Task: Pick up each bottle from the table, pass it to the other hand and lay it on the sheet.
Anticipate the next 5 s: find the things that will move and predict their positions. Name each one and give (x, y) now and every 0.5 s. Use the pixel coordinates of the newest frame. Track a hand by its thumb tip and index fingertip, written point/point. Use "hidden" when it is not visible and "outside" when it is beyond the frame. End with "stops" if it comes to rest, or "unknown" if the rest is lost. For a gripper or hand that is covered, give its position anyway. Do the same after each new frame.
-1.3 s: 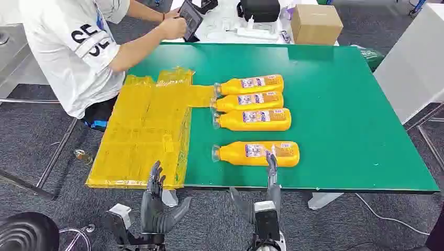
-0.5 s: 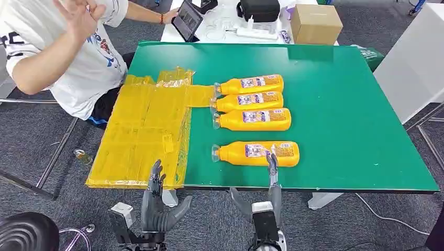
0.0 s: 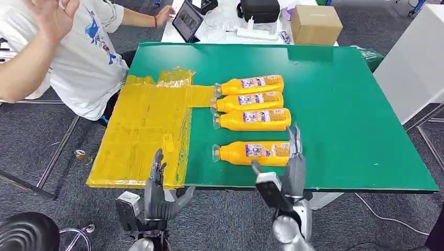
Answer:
orange juice bottle: (257, 153) (257, 153) (257, 153) (257, 153) (257, 150) (257, 148) (257, 142) (256, 126) (254, 109) (234, 126) (209, 151)
left robot hand: (194, 187)/(160, 149) (196, 185)/(164, 148) (198, 184)/(168, 146) (200, 183)/(171, 145) (200, 183)/(172, 147) (200, 184)/(173, 148) (200, 185)/(173, 149) (198, 183)/(170, 149) (195, 182)/(167, 150) (197, 182)/(168, 152) (199, 183)/(169, 154)
right robot hand: (254, 162)/(289, 128) (250, 160)/(273, 122) (246, 158)/(257, 117) (245, 156)/(246, 114) (254, 158)/(254, 121) (262, 161)/(261, 128) (268, 160)/(269, 131) (262, 150)/(273, 120) (256, 139)/(278, 108) (236, 158)/(257, 125) (213, 183)/(229, 149)
human hand on the left: (74, 2)/(61, 0) (82, 6)/(75, 3) (91, 10)/(90, 6) (99, 15)/(102, 10) (100, 23)/(103, 21) (101, 31)/(104, 31) (102, 38)/(105, 40) (103, 40)/(107, 41) (105, 41)/(109, 43) stops
human hand on the right: (171, 17)/(175, 10) (158, 28)/(162, 22) (145, 40)/(150, 34) (135, 49)/(139, 44) outside outside outside outside outside outside outside

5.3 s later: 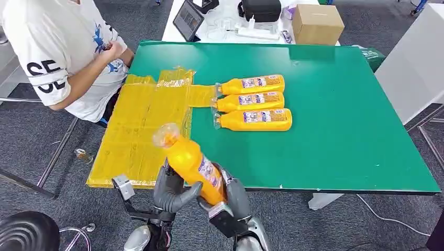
orange juice bottle: (194, 166) (186, 172) (178, 177) (174, 180) (172, 178) (170, 157) (150, 119) (137, 127) (135, 144) (139, 144) (142, 147)
orange juice bottle: (254, 120) (254, 120) (254, 120) (254, 120) (254, 120) (254, 120) (254, 120) (255, 121) (258, 127) (259, 150) (259, 154)
left robot hand: (201, 184)/(170, 155) (199, 185)/(176, 151) (197, 186)/(181, 147) (191, 187)/(179, 154) (187, 183)/(173, 158) (191, 161)/(154, 144) (167, 129)/(146, 100) (150, 141)/(152, 113) (149, 155)/(152, 132) (150, 154)/(153, 125) (155, 159)/(157, 127)
right robot hand: (199, 198)/(212, 164) (194, 202)/(205, 166) (190, 205)/(198, 168) (187, 206)/(187, 166) (186, 206)/(180, 162) (192, 204)/(194, 157) (222, 187)/(216, 141) (265, 156)/(274, 116) (266, 154)/(280, 117) (263, 155)/(276, 119) (250, 156)/(270, 120)
human hand on the left: (109, 43)/(112, 45) (107, 41)/(111, 42) (106, 39)/(109, 39) (111, 38)/(115, 38) (116, 38)/(121, 38) (116, 39)/(122, 39) (120, 29)/(126, 31) (164, 31)/(169, 37) (241, 119)/(252, 123) (237, 130)/(250, 140) (180, 87)/(189, 91)

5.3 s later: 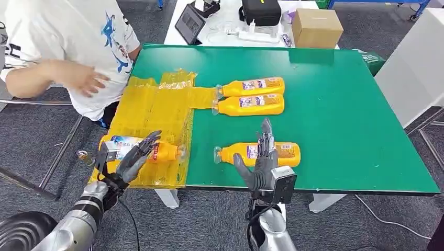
orange juice bottle: (142, 150) (145, 140) (148, 107) (151, 75) stops
orange juice bottle: (259, 154) (258, 153) (258, 153) (258, 153) (253, 149) (250, 148) (249, 150) stops
left robot hand: (149, 159)/(160, 131) (137, 135)/(117, 109) (148, 139)/(115, 110) (158, 144)/(114, 111) (161, 141)/(118, 111) (164, 141)/(123, 110) (171, 143)/(132, 110) (178, 145)/(141, 111) (182, 148)/(148, 113) (181, 150)/(147, 116) (180, 152)/(145, 118)
right robot hand: (236, 155)/(266, 119) (229, 158)/(267, 122) (256, 163)/(279, 127) (283, 168)/(291, 131) (277, 168)/(280, 132) (274, 160)/(273, 124) (280, 167)/(278, 131) (285, 174)/(283, 137) (287, 175)/(286, 138) (290, 163)/(289, 126) (286, 149)/(286, 110)
human hand on the left: (97, 71)/(110, 78) (114, 121)/(121, 126) (119, 89)/(128, 96) (123, 58)/(135, 66) (114, 69)/(114, 73) (119, 71)/(121, 78) (120, 76)/(122, 81) (121, 80)/(124, 85) (121, 83)/(124, 87) outside outside

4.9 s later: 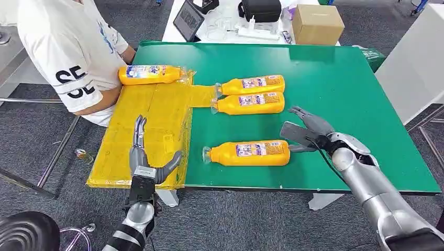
orange juice bottle: (248, 153) (248, 153) (248, 153) (248, 154) (249, 154) (252, 153) (260, 143) (274, 121) (288, 98) (268, 115) (217, 147)
left robot hand: (179, 152)/(144, 118) (182, 152)/(149, 117) (186, 150)/(153, 115) (187, 149)/(156, 114) (188, 149)/(156, 115) (187, 150)/(155, 115) (187, 151)/(157, 116) (188, 154)/(161, 120) (190, 156)/(166, 123) (198, 159)/(180, 120) (207, 166)/(184, 133)
right robot hand: (288, 148)/(289, 110) (277, 150)/(274, 111) (257, 155)/(251, 117) (245, 165)/(237, 128) (249, 169)/(240, 134) (257, 168)/(249, 134) (264, 159)/(264, 127) (270, 140)/(287, 107) (275, 120)/(311, 87) (257, 140)/(287, 112) (217, 174)/(232, 140)

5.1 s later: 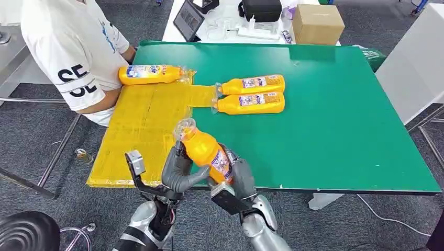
orange juice bottle: (207, 153) (196, 151) (188, 153) (182, 155) (180, 159) (180, 158) (170, 148) (158, 137) (152, 131) (154, 134) (156, 137)
orange juice bottle: (250, 103) (250, 103) (250, 103) (250, 103) (250, 103) (250, 103) (256, 119) (264, 138) (269, 149) stops
left robot hand: (209, 168)/(184, 136) (211, 165)/(191, 126) (204, 164)/(190, 129) (196, 163)/(186, 134) (196, 165)/(186, 139) (198, 164)/(187, 138) (189, 151)/(169, 133) (177, 136)/(146, 128) (169, 131)/(138, 126) (169, 140)/(155, 126) (169, 150)/(172, 127)
right robot hand: (210, 180)/(222, 145) (205, 179)/(210, 141) (200, 179)/(202, 143) (194, 179)/(194, 145) (191, 181)/(190, 145) (190, 181)/(190, 143) (201, 171)/(203, 133) (215, 159)/(219, 121) (227, 151)/(235, 111) (239, 150)/(250, 103) (251, 148)/(264, 95)
human hand on the left: outside outside outside outside (117, 82)/(119, 85) (203, 89)/(211, 97) (230, 105)/(238, 115) (236, 123)/(242, 134) (222, 120)/(227, 131) (179, 86)/(183, 94) (135, 52)/(139, 56)

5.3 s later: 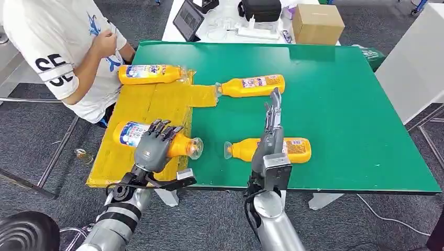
orange juice bottle: (157, 139) (150, 145) (147, 151) (146, 151) (148, 150) (150, 150) (150, 150) (150, 150) (150, 138) (150, 116) (150, 95)
left robot hand: (169, 156)/(182, 128) (163, 161)/(175, 132) (161, 166)/(172, 137) (162, 164)/(170, 130) (166, 164)/(171, 128) (176, 167)/(178, 129) (180, 162)/(172, 125) (165, 139)/(130, 107) (159, 129)/(111, 97) (165, 132)/(120, 100) (171, 135)/(129, 102)
right robot hand: (258, 147)/(273, 90) (250, 149)/(261, 95) (243, 153)/(250, 100) (239, 154)/(243, 103) (239, 154)/(243, 103) (239, 154)/(243, 104) (239, 154)/(241, 105) (233, 150)/(247, 110) (240, 151)/(258, 116) (258, 155)/(267, 121) (275, 160)/(277, 126)
human hand on the left: (108, 31)/(112, 34) (108, 34)/(112, 37) (106, 35)/(111, 38) (108, 37)/(112, 40) (110, 38)/(115, 42) (111, 40)/(116, 43) (111, 39)/(115, 42) (121, 45)/(126, 51) (128, 55)/(133, 62) (127, 63)/(135, 69) (127, 71)/(137, 76)

